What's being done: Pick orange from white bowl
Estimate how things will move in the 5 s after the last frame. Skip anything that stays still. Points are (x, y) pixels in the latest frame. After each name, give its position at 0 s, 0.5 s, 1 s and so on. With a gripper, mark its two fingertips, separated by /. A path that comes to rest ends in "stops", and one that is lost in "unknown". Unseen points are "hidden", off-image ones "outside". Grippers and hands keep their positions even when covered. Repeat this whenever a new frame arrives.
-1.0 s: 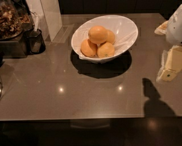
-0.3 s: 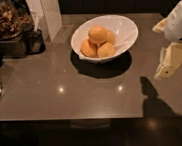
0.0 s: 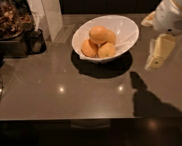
robot gripper: (148, 69)/(142, 24) (129, 54)/(120, 13) (122, 48)/(112, 9) (120, 45)/(110, 7) (108, 43)/(99, 12) (107, 43)/(98, 12) (104, 46)/(96, 17) (102, 47)/(96, 22) (98, 44)/(95, 26) stops

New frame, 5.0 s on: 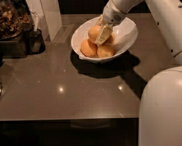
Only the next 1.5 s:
orange: (98, 34) (102, 32) (110, 37) (117, 44)
robot gripper: (97, 44)/(95, 26) (101, 41)/(99, 23) (109, 48)/(107, 27) (115, 56)/(113, 33)

